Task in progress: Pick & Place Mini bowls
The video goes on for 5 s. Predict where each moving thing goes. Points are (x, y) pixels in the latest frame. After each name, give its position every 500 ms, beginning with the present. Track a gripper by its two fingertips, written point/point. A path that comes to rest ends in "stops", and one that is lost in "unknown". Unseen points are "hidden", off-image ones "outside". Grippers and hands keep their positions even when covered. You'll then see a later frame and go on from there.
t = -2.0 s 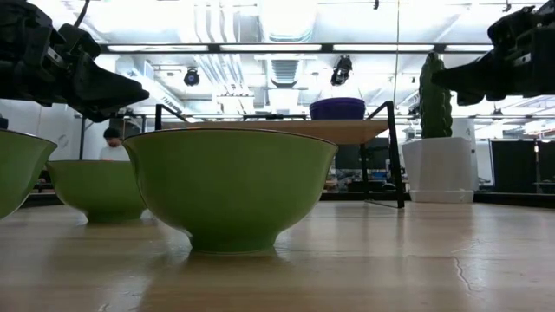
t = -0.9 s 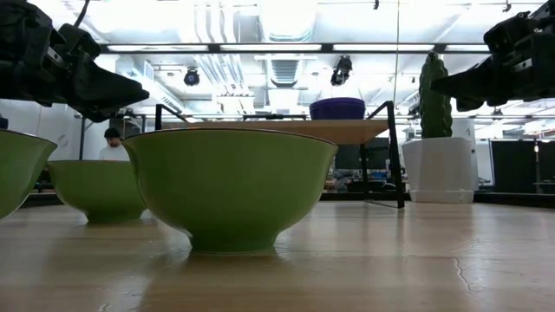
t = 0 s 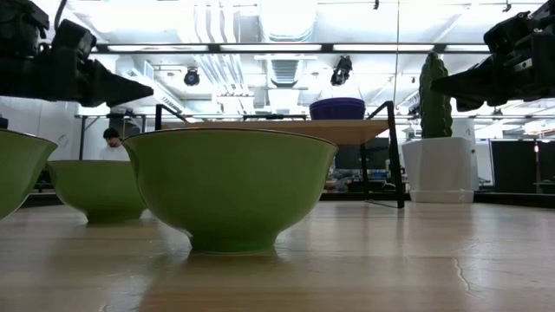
green mini bowl: (111, 189) (111, 189) (111, 189) (111, 189) (111, 189) (111, 189) (111, 189) (111, 188) (114, 184) (116, 180) (128, 157)
robot's left gripper: (149, 91)/(147, 90) (142, 57)/(136, 44) (147, 55)/(143, 41) (166, 29)/(162, 14) (167, 54)/(167, 41) (148, 82)/(145, 71) (129, 124)/(124, 117) (121, 156)/(115, 152) (114, 168)/(110, 167) (120, 157)/(119, 157) (137, 129)/(137, 129)

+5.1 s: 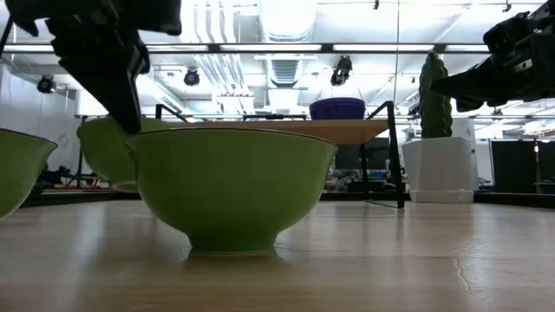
green mini bowl: (130, 153) (182, 98) (220, 70) (230, 86) (233, 97) (234, 107) stops
robot's left gripper: (139, 124)/(138, 124) (187, 71)/(186, 71) (225, 43)/(225, 43) (234, 69)/(234, 69) (236, 82)/(236, 82) (240, 99)/(240, 100) (240, 98)/(240, 99) (239, 96)/(241, 97) (245, 78)/(247, 77) (267, 40)/(267, 33) outside

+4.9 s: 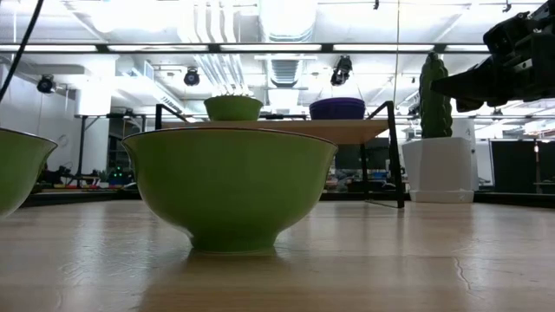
green mini bowl: (230, 186) (230, 186) (230, 186) (230, 186) (230, 186) (232, 186) (237, 186) (242, 186) (250, 187) (249, 183) (240, 174)
robot's left gripper: outside (258, 16)/outside outside (175, 57)/(151, 34) (166, 105)/(140, 93) (171, 124)/(148, 121) (187, 122)/(167, 120) (175, 132)/(149, 133) (185, 139)/(161, 144) (190, 144)/(177, 148) (191, 144)/(189, 144)

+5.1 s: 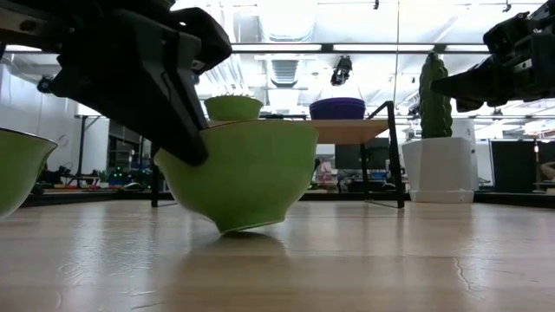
green mini bowl: (238, 172) (217, 152) (200, 108) (205, 51) (228, 36) (227, 62) (229, 84) (230, 97) (232, 101) stops
robot's left gripper: (193, 141)/(192, 142) (188, 120)/(188, 120) (181, 79)/(181, 79) (192, 32)/(192, 32) (232, 13)/(232, 13) (236, 45)/(236, 45) (237, 73)/(237, 73) (240, 87)/(240, 87) (243, 87)/(243, 87) (242, 86)/(244, 86) (246, 75)/(248, 76)

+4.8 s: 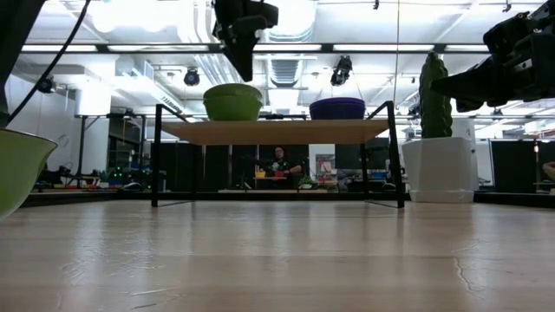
robot's left gripper: (247, 77)/(248, 77) (242, 79)/(244, 80) (244, 83)/(246, 85) (243, 73)/(245, 74) (236, 47)/(238, 45) outside outside outside outside outside outside

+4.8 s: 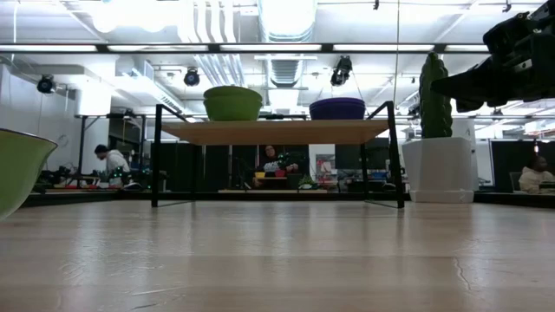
green mini bowl: (16, 173) (16, 173) (16, 173) (16, 173) (16, 174) (18, 175) (21, 177) (20, 176) (20, 176) (26, 184) (35, 184)
robot's left gripper: outside outside outside outside outside (7, 127)/outside outside outside outside outside outside

